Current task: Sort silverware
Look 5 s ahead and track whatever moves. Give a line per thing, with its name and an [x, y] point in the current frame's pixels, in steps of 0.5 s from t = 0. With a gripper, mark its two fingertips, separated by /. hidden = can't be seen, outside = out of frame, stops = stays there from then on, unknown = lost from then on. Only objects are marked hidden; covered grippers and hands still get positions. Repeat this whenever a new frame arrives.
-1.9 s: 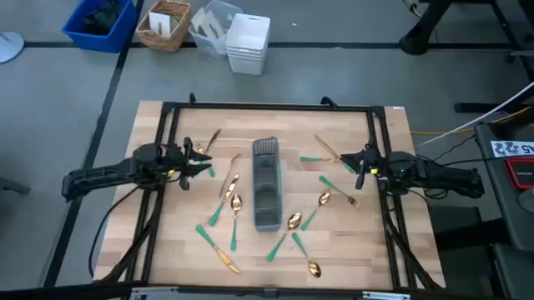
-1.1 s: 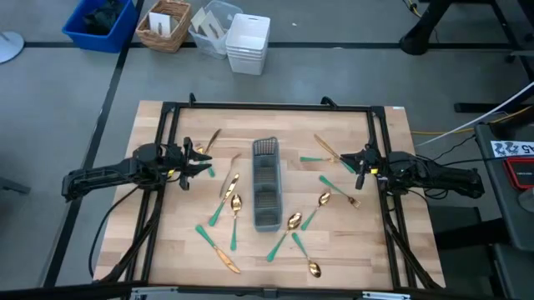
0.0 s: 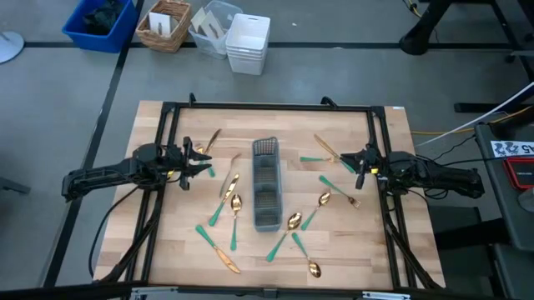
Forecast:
gold fork with green handle: [206, 162] [206, 162] [206, 162] [206, 162] [206, 162] [206, 162] [206, 162] [206, 162] [205, 162] [209, 160] [224, 147]
robot's left gripper: [212, 159]/[212, 165] [206, 148]/[205, 152] [205, 145]/[207, 148] [201, 160]/[206, 161] [199, 158]/[205, 158] [199, 152]/[205, 152] [200, 156]/[206, 155] [200, 156]/[205, 156] [203, 152]/[204, 152] [210, 151]/[210, 151] [222, 140]/[222, 140]

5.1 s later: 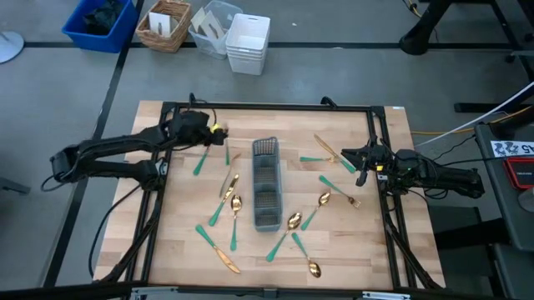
gold fork with green handle: [227, 143] [249, 136] [257, 139] [262, 145] [265, 149] stops
robot's left gripper: [229, 135]/[229, 135] [253, 130]/[253, 130] [265, 138]/[265, 138] [269, 146]/[269, 146] [267, 149]/[268, 152] stops
robot's right gripper: [341, 153]/[342, 150] [341, 153]/[342, 150] [344, 150]/[345, 148] [336, 153]/[337, 151] [331, 173]/[331, 170] [336, 186]/[337, 183] [344, 192]/[346, 190] stops

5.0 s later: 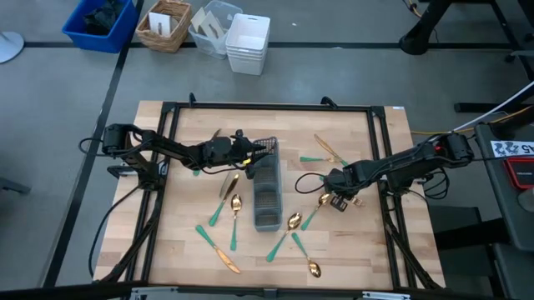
gold fork with green handle: [340, 191] [337, 186] [329, 168] [324, 153] [316, 146] [310, 144] [304, 144] [298, 148] [295, 148] stops
robot's left gripper: [266, 148]/[268, 154] [266, 149]/[268, 154] [269, 151]/[271, 156] [270, 146]/[271, 150] [285, 126]/[287, 132] [286, 107]/[289, 112] [293, 119]/[295, 123] [295, 126]/[297, 130] [295, 127]/[297, 131] [298, 128]/[300, 132] [299, 129]/[299, 130]
robot's right gripper: [344, 193]/[344, 193] [343, 189]/[343, 189] [337, 170]/[337, 169] [332, 154]/[332, 153] [313, 142]/[313, 141] [314, 140]/[313, 140] [304, 141]/[303, 141] [297, 145]/[297, 145] [295, 146]/[295, 146] stops

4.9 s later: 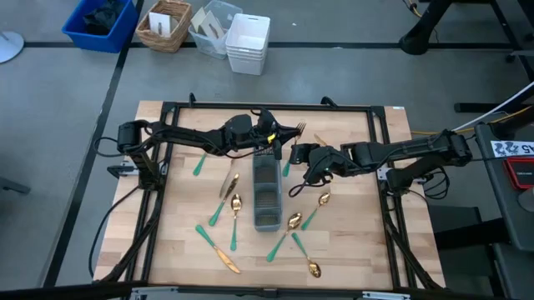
gold fork with green handle: [294, 148] [292, 143] [291, 138] [284, 136] [272, 139] [265, 146] stops
robot's left gripper: [299, 129]/[299, 130] [298, 128]/[298, 128] [296, 117]/[296, 117] [288, 117]/[288, 117] [281, 126]/[281, 126] [271, 136]/[271, 136] [268, 140]/[269, 141] [268, 139]/[269, 145] [269, 143]/[270, 149] stops
robot's right gripper: [293, 147]/[293, 147] [295, 147]/[292, 145] [312, 140]/[311, 135] [329, 164]/[328, 157] [328, 177]/[328, 171] [327, 179]/[327, 173] [328, 189]/[329, 183] [331, 191]/[332, 186] [329, 191]/[330, 186] [328, 196]/[329, 192] [327, 195]/[328, 191]

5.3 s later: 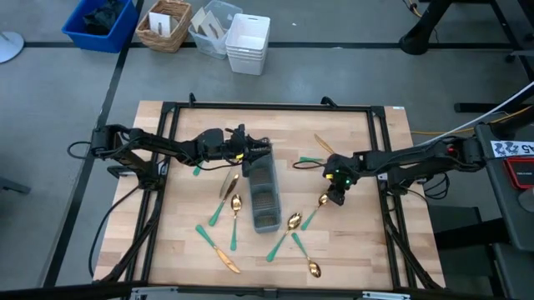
gold spoon with green handle: [315, 211] [315, 212] [311, 209] [309, 191] [309, 164] [299, 154] [287, 164] [281, 154] [276, 167] [271, 180] [267, 194]
gray cutlery caddy: [263, 185] [263, 185] [263, 185] [263, 185] [263, 185] [263, 185] [260, 186] [252, 187] [256, 188] [260, 188] [262, 188]
robot's left gripper: [269, 146]/[270, 152] [269, 146]/[270, 152] [270, 144]/[271, 150] [269, 140]/[269, 145] [247, 148]/[248, 154] [235, 163]/[237, 169] [234, 163]/[236, 168] [233, 166]/[234, 171] [233, 189]/[235, 194] [246, 195]/[248, 200] [249, 195]/[250, 200]
robot's right gripper: [327, 196]/[328, 192] [324, 197]/[325, 196] [318, 196]/[318, 195] [320, 174]/[320, 174] [322, 149]/[322, 148] [314, 135]/[314, 134] [289, 161]/[289, 161] [295, 142]/[295, 141] [287, 154]/[286, 154] [274, 170]/[273, 170] [274, 184]/[273, 184]

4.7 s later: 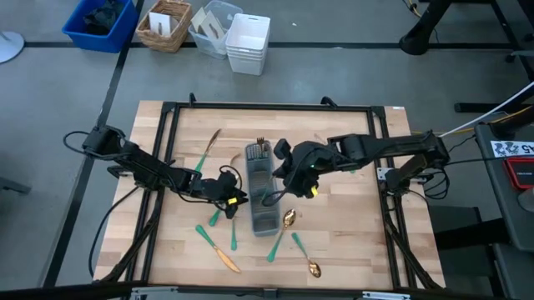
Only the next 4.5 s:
gold spoon with green handle: [270, 185] [266, 200] [264, 209] stops
robot's left gripper: [248, 196]/[249, 200] [249, 196]/[250, 201] [248, 197]/[250, 203] [246, 203]/[246, 208] [252, 189]/[252, 195] [262, 189]/[263, 196] [262, 186]/[263, 193] [264, 189]/[265, 196] [267, 188]/[268, 194] [274, 191]/[274, 192]
robot's right gripper: [274, 177]/[274, 176] [272, 186]/[271, 185] [271, 182]/[270, 181] [279, 167]/[278, 165] [300, 157]/[299, 155] [328, 144]/[328, 141] [330, 153]/[330, 150] [327, 162]/[327, 160] [323, 163]/[323, 161] [324, 165]/[324, 163]

